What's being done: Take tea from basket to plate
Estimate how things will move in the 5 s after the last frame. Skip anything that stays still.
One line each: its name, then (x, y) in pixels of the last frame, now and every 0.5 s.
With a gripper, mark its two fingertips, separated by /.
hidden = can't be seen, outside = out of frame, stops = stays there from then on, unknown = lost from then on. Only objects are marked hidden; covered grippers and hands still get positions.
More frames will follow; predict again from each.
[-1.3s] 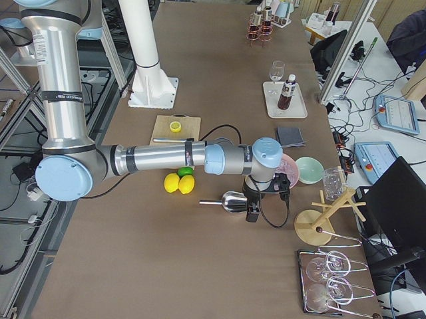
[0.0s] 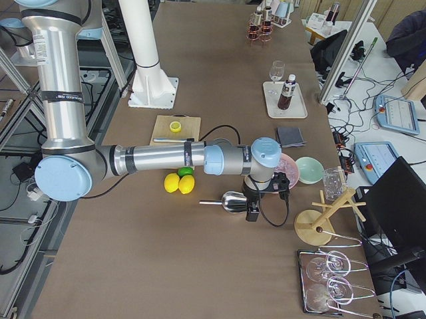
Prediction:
robot's right gripper: (246, 197)/(249, 219) (246, 196)/(249, 217) (246, 195)/(249, 216) (245, 196)/(248, 217) (244, 196)/(248, 217) (244, 196)/(248, 217) (247, 199)/(250, 220) (243, 212)/(247, 234) (241, 219)/(245, 242) (241, 214)/(244, 237) (242, 211)/(246, 234)

